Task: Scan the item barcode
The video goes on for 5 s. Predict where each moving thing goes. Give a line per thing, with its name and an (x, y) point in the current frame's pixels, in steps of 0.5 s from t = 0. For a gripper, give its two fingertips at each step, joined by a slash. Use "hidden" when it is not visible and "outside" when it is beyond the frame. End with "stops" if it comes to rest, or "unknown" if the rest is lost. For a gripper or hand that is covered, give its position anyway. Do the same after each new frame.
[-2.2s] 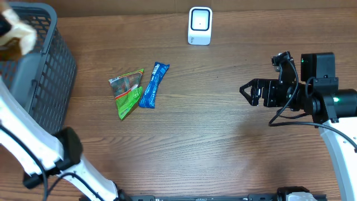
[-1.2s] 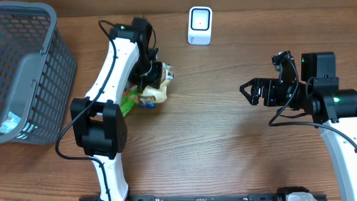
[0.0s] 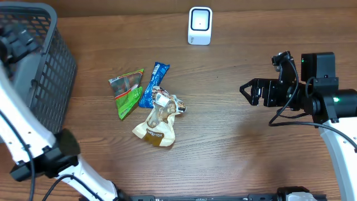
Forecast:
beige and brown snack bag: (160, 118) (159, 118) (159, 118) (159, 118) (159, 118) (159, 118) (159, 118) (159, 118) (150, 119) (140, 122) (132, 128)
teal wipes packet: hidden hidden hidden hidden (20, 92) (6, 56) (93, 61) (158, 86) (176, 103) (182, 115) (182, 114)
robot's left gripper: outside/(27, 47) (10, 121)/(30, 95) (17, 135)/(30, 110) (23, 142)/(34, 119) (37, 119)/(37, 119) (1, 60)/(1, 60) (97, 66)/(97, 65) (162, 98)/(162, 98) (190, 104)/(190, 104) (172, 116)/(182, 122) (162, 76)/(186, 80)
robot's right gripper: (241, 90)/(265, 90) (241, 91)/(265, 90) (240, 93)/(263, 94) (240, 93)/(263, 93) (240, 92)/(263, 92) (240, 92)/(263, 92) (240, 91)/(263, 91) (240, 90)/(263, 90) (240, 90)/(263, 90) (239, 89)/(263, 88) (231, 86)/(251, 94)

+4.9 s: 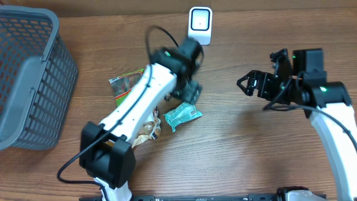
teal wipes packet: (182, 114) (182, 114) (182, 114) (182, 115) (182, 115) (183, 115) (188, 112) (191, 109) (190, 109) (191, 109) (188, 83)
robot's left gripper: (169, 87)/(191, 95) (150, 69)/(170, 67) (151, 67)/(171, 64) (150, 69)/(171, 66) (164, 102)/(183, 96) (164, 123)/(181, 115) (173, 117)/(178, 115) (177, 113)/(177, 113) (161, 102)/(179, 104) (179, 106)/(186, 106) (170, 95)/(171, 95)
robot's right gripper: (237, 84)/(258, 90) (203, 101)/(220, 108) (178, 116)/(190, 119) (184, 110)/(197, 117) (213, 79)/(228, 92) (215, 79)/(231, 91) (215, 80)/(231, 90) (215, 83)/(232, 93) stops

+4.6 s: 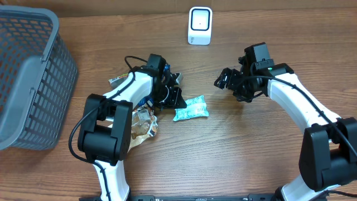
teal wipes packet: (191, 109) (187, 76) (182, 44) (176, 22) (188, 19) (199, 15) (202, 11) (200, 6) (196, 5) (197, 9) (197, 13)
robot's left gripper: (182, 106)/(183, 106) (166, 80)/(166, 80) (171, 44)/(171, 44) (161, 9)/(162, 9) (187, 9)/(187, 9) (196, 10)/(196, 10) (202, 7)/(202, 7) (200, 4)/(201, 4) (198, 1)/(198, 1) (197, 7)/(198, 8) (197, 11)/(197, 11)
robot's right gripper: (215, 84)/(233, 93) (215, 83)/(233, 92) (215, 83)/(232, 91) (215, 83)/(233, 91) (235, 77)/(252, 88) (290, 67)/(299, 85) (282, 65)/(292, 81) (278, 65)/(288, 81) stops

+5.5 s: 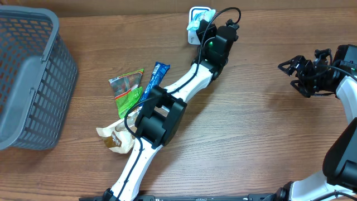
teal wipes packet: (201, 20) (201, 21) (200, 12) hidden (219, 70) (219, 70) (221, 69) (223, 68) (253, 72) (300, 101) (328, 126)
robot's left gripper: (202, 23)/(202, 23) (203, 25)/(203, 25) (202, 12)/(202, 12) (193, 19)/(193, 19) (197, 50)/(197, 50) (216, 74)/(216, 74) (209, 62)/(210, 62) (215, 64)/(215, 64) (197, 62)/(202, 62) (162, 41)/(171, 41) (153, 40)/(161, 41)
robot's right gripper: (278, 67)/(290, 82) (278, 67)/(290, 82) (278, 67)/(290, 82) (278, 67)/(290, 82) (266, 69)/(279, 83) (232, 69)/(244, 73) (234, 69)/(241, 70) (231, 68)/(234, 66) (253, 67)/(254, 67) (317, 92)/(325, 100) (309, 72)/(331, 94)

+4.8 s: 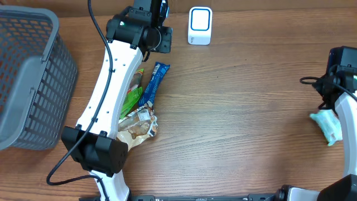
blue cookie packet: (153, 85) (153, 85) (153, 85) (153, 85) (153, 85) (153, 85) (153, 85) (173, 90) (187, 92) (189, 92) (185, 95)
robot's left gripper: (154, 40)/(164, 41) (148, 40)/(157, 40) (122, 43)/(136, 41) (119, 44)/(135, 42) (132, 54)/(141, 53) (145, 79)/(154, 78) (147, 91)/(153, 90) (168, 98)/(168, 98) (185, 83)/(195, 78) (176, 62)/(192, 68) (174, 71)/(188, 79)
robot's right gripper: (329, 87)/(351, 112) (249, 59)/(268, 72) (177, 63)/(192, 71) (155, 78)/(167, 83) (152, 84)/(165, 89) (212, 51)/(221, 61) (203, 54)/(213, 63) (203, 56)/(213, 65) (213, 62)/(223, 73) (215, 64)/(225, 74) (215, 68)/(225, 78)

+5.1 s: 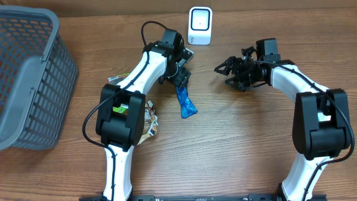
blue cookie packet: (184, 95) (180, 99) (178, 100) (184, 88) (188, 79) (192, 74) (201, 69) (205, 60) (213, 51) (217, 53) (213, 49)
robot's left gripper: (171, 74)/(185, 82) (167, 90)/(179, 92) (174, 89)/(175, 89) (183, 71)/(183, 71) (190, 68)/(190, 68) (188, 67)/(189, 67) (169, 64)/(173, 60) (171, 70)/(178, 66) (175, 74)/(183, 72) (175, 78)/(185, 78) (169, 79)/(180, 78)
robot's right gripper: (215, 70)/(225, 81) (205, 92)/(215, 103) (189, 101)/(201, 110) (185, 89)/(190, 92) (184, 90)/(186, 93) (183, 90)/(183, 90) (202, 78)/(202, 79) (197, 73)/(197, 72) (210, 81)/(210, 80) (209, 78)/(208, 77) (204, 65)/(204, 65)

